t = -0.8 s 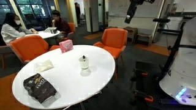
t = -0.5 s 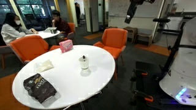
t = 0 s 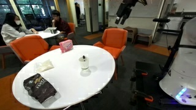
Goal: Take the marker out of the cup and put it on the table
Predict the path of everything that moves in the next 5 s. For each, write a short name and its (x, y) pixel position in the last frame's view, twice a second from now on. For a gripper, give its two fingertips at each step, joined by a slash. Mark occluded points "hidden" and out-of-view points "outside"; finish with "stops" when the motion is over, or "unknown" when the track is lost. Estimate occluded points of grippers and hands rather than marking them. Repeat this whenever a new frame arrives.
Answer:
black and white marker: (84, 62) (84, 62) (84, 62) (84, 62) (84, 62) (84, 62) (84, 62) (84, 62) (84, 62) (89, 56) (94, 50)
gripper: (121, 24)/(117, 24) (107, 35)/(98, 35) (95, 46)/(85, 46) (89, 52)/(78, 52) (85, 57)/(78, 57) (86, 58)/(79, 58) (86, 59)/(79, 60) (86, 60)/(82, 60) (85, 60)/(83, 60) (83, 55)/(81, 55) (88, 44)/(86, 44)

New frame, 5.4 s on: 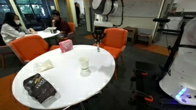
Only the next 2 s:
black and white marker: (98, 46) (102, 54) (100, 59) (101, 61) (100, 63)
gripper: (98, 43)/(96, 43) (101, 52)/(99, 52) (100, 57)/(99, 57) (101, 58)/(99, 59) (100, 57)/(94, 57)

